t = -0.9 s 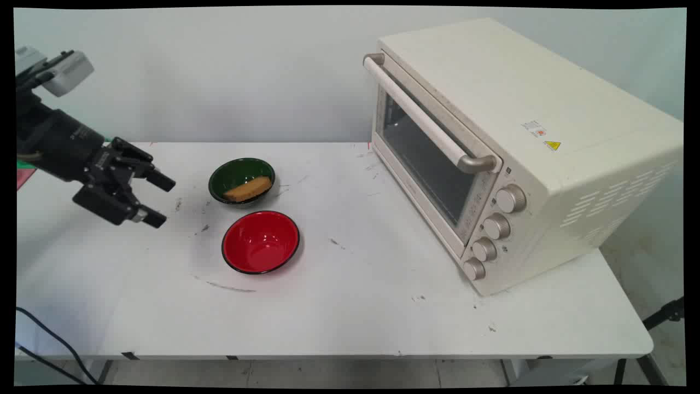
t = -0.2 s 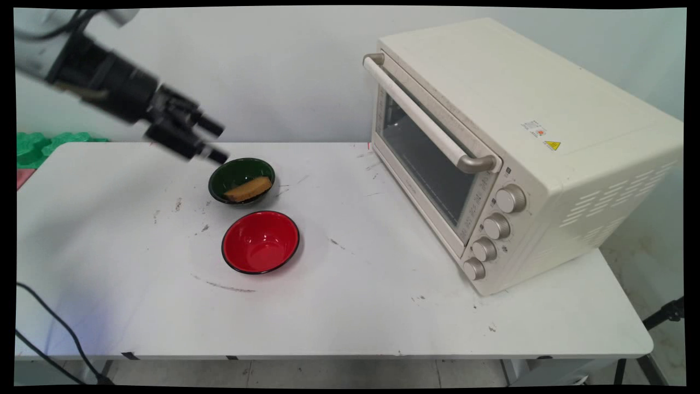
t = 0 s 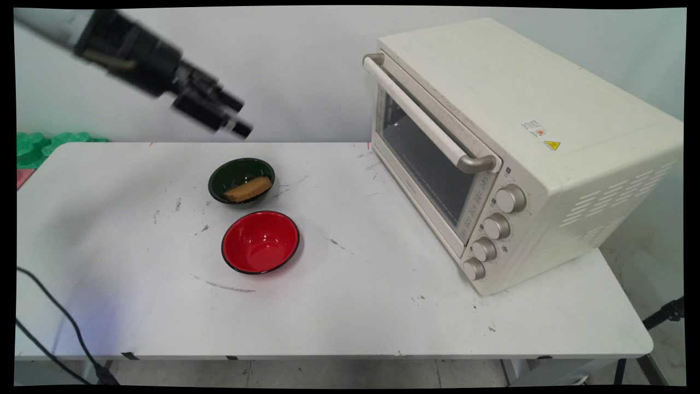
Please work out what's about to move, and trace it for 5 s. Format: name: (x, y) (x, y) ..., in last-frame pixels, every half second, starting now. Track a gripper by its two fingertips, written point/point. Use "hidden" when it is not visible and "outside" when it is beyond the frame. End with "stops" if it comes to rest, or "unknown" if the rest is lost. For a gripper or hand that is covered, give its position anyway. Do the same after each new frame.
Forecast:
toaster oven door: (424, 149) (424, 149) (424, 149) (424, 149) (424, 149) (424, 149) (417, 152) (398, 162) (386, 171) (376, 180) (369, 187)
black robot gripper: (249, 134)/(241, 107) (301, 85)/(288, 63) (366, 59)/(352, 43) (388, 71)/(374, 54) (410, 82)/(396, 65) (412, 89)/(399, 73) (397, 105)/(388, 89) (367, 123)/(359, 110) (348, 142)/(341, 130) (331, 161)/(325, 149) (320, 175)/(314, 165)

